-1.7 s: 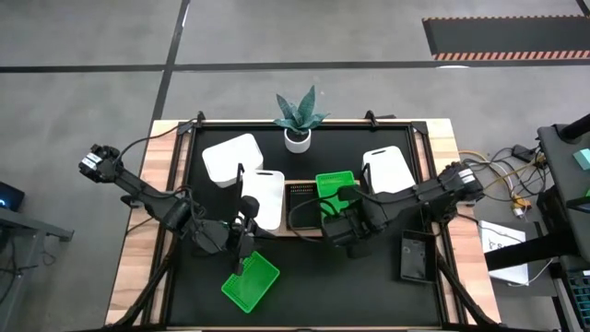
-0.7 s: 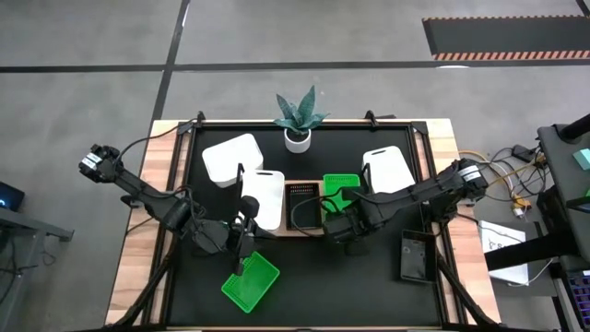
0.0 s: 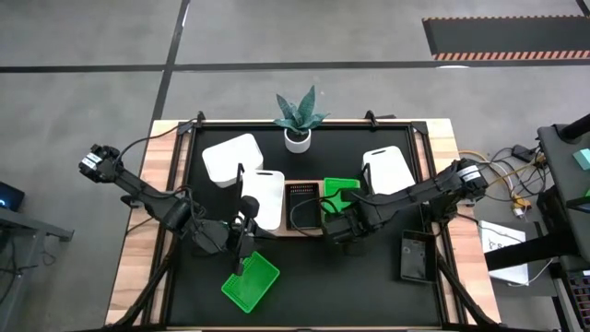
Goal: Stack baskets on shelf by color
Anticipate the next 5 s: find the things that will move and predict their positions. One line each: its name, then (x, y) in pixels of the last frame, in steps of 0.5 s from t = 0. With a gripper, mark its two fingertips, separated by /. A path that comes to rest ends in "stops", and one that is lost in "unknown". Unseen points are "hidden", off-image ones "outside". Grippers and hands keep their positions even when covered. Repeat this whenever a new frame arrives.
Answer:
left gripper: (276, 236)/(275, 239) (287, 235)/(286, 238) (298, 234)/(298, 236) (309, 232)/(310, 235) (303, 227)/(305, 230) (303, 228)/(305, 231) (284, 199)/(281, 210) (264, 170)/(258, 190) (250, 156)/(241, 179) (243, 165)/(237, 180) (239, 174)/(237, 177)
right gripper: (326, 217)/(329, 215) (329, 221)/(334, 217) (332, 225)/(340, 220) (336, 229)/(345, 222) (336, 229)/(345, 222) (336, 229)/(345, 222) (345, 230)/(353, 222) (355, 232)/(361, 222) stops

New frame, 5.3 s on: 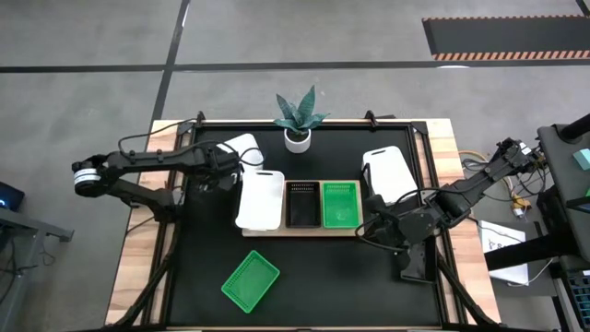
white plastic basket: (235, 160) (217, 151) (220, 128) (239, 176) (259, 224) (278, 267) (298, 283) (305, 271) (308, 265) (309, 262) (307, 251)
left gripper: (238, 174)/(236, 178) (236, 172)/(234, 175) (239, 154)/(237, 158) (236, 194)/(234, 197) (234, 233)/(231, 236) (236, 269)/(233, 272) (256, 283)/(253, 287) (266, 274)/(263, 278) (270, 267)/(265, 275) (273, 259)/(264, 274) (273, 248)/(262, 265)
right gripper: (360, 233)/(364, 222) (360, 233)/(364, 222) (357, 235)/(361, 224) (358, 236)/(368, 231) (359, 238)/(375, 238) (357, 239)/(376, 247) (343, 244)/(358, 262) (324, 258)/(342, 269) (334, 268)/(346, 275) (344, 270)/(347, 273) (341, 265)/(343, 268)

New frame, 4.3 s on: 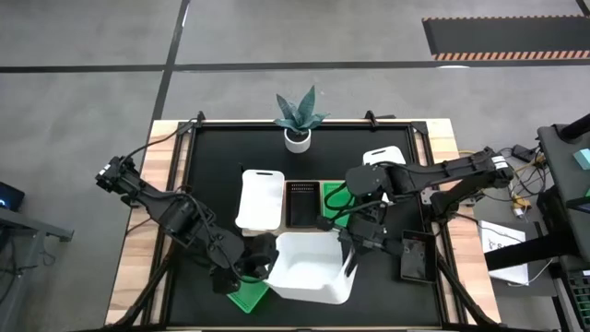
white plastic basket: (310, 267) (308, 256) (306, 245) (304, 234) (295, 218) (285, 202) (276, 185) (268, 189) (260, 192) stops
left gripper: (274, 263)/(265, 278) (273, 252)/(263, 269) (272, 241)/(260, 260) (271, 231)/(257, 251) (255, 208)/(248, 247) (238, 186)/(239, 243) (222, 164)/(230, 240) (219, 164)/(229, 237) stops
right gripper: (346, 272)/(348, 276) (342, 267)/(345, 270) (338, 262)/(341, 264) (335, 256)/(337, 258) (314, 244)/(317, 245) (294, 232)/(297, 232) (274, 219)/(277, 219) (264, 222)/(266, 222) (254, 224)/(256, 224) stops

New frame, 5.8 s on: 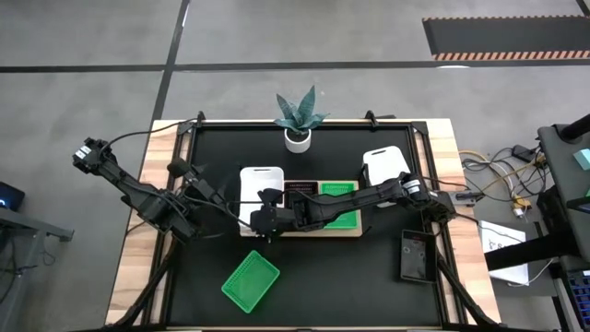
green plastic basket: (251, 281) (251, 281) (251, 281) (251, 281) (251, 281) (251, 281) (251, 281) (251, 281) (251, 283) (260, 289) (292, 280)
left gripper: (216, 164)/(227, 234) (216, 164)/(227, 234) (245, 184)/(240, 223) (266, 201)/(272, 220) (266, 228)/(266, 248) (258, 255)/(252, 275) (251, 282)/(239, 302) (247, 288)/(235, 302) (242, 296)/(238, 300) (251, 301)/(249, 305) (283, 293)/(281, 296)
right gripper: (252, 229)/(259, 227) (263, 229)/(273, 222) (297, 235)/(311, 228) (328, 240)/(345, 231) (342, 246)/(354, 233) (351, 252)/(358, 234) (360, 257)/(362, 236) (360, 257)/(362, 236) (359, 257)/(362, 236) (360, 257)/(359, 237) (372, 251)/(364, 239)

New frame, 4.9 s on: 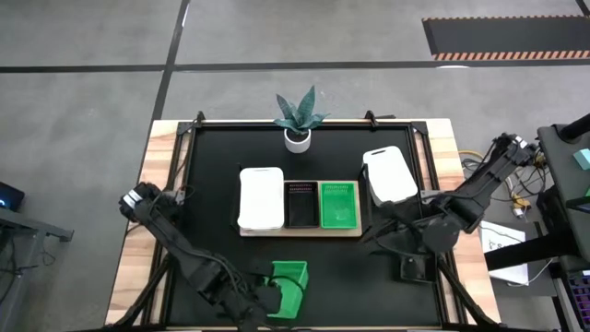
green plastic basket: (286, 290) (319, 240) (329, 215) (334, 197) (335, 199) (337, 204) stops
left gripper: (277, 302)/(275, 306) (308, 254)/(309, 258) (320, 232)/(321, 235) (327, 216)/(328, 219) (329, 218)/(330, 221) (327, 213)/(332, 224) (313, 216)/(325, 225) (287, 223)/(305, 230) (283, 217)/(288, 228) (281, 214)/(280, 227) (279, 213)/(279, 227)
right gripper: (370, 254)/(361, 241) (380, 241)/(374, 231) (382, 238)/(378, 228) (383, 237)/(379, 228) (383, 237)/(379, 228) (383, 237)/(379, 228) (381, 238)/(377, 229) (378, 232)/(376, 219) (385, 191)/(380, 161) (383, 184)/(377, 157) (378, 195)/(372, 178)

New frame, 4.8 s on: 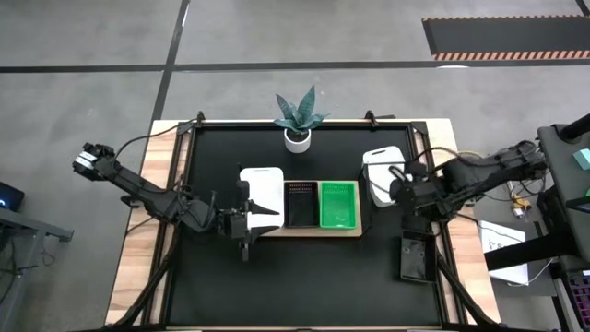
white plastic basket: (390, 176) (390, 176) (390, 176) (389, 178) (397, 177) (401, 165) (397, 139) (347, 129) (305, 154) (274, 165) (265, 176)
left gripper: (279, 213)/(279, 227) (279, 213)/(279, 227) (279, 213)/(279, 227) (279, 213)/(279, 227) (279, 213)/(279, 227) (279, 213)/(279, 227) (269, 212)/(270, 226) (254, 200)/(255, 214) (246, 195)/(248, 208) stops
right gripper: (380, 194)/(372, 175) (376, 197)/(372, 183) (373, 195)/(373, 189) (373, 196)/(373, 192) (378, 194)/(378, 190) (379, 182)/(380, 178) (372, 164)/(373, 160) (327, 163)/(328, 160) (288, 186)/(289, 183) (267, 200)/(268, 196) (260, 210)/(261, 207)

